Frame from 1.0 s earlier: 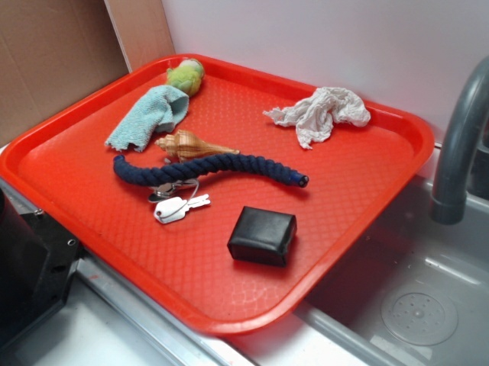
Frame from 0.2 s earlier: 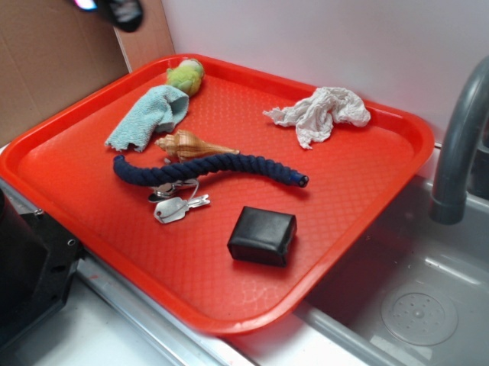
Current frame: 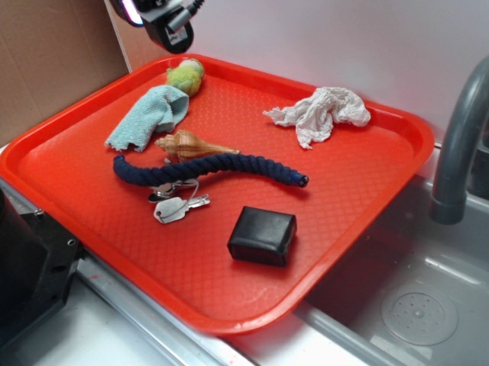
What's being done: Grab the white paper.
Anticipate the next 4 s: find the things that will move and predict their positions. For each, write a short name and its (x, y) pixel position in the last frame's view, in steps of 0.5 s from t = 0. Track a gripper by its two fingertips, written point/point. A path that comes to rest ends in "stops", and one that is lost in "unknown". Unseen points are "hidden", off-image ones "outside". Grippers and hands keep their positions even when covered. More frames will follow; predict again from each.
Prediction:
crumpled white paper: (322, 113) (322, 113) (322, 113) (322, 113) (320, 112) (317, 110) (314, 108) (257, 52) (179, 15)
robot's right gripper: (151, 25)/(183, 44) (158, 29)/(189, 49) (208, 56)/(234, 82) (263, 72)/(284, 99) (303, 107)/(327, 135) (313, 122)/(338, 152) (296, 111)/(310, 122) (269, 67)/(280, 73) (156, 19)/(171, 24)

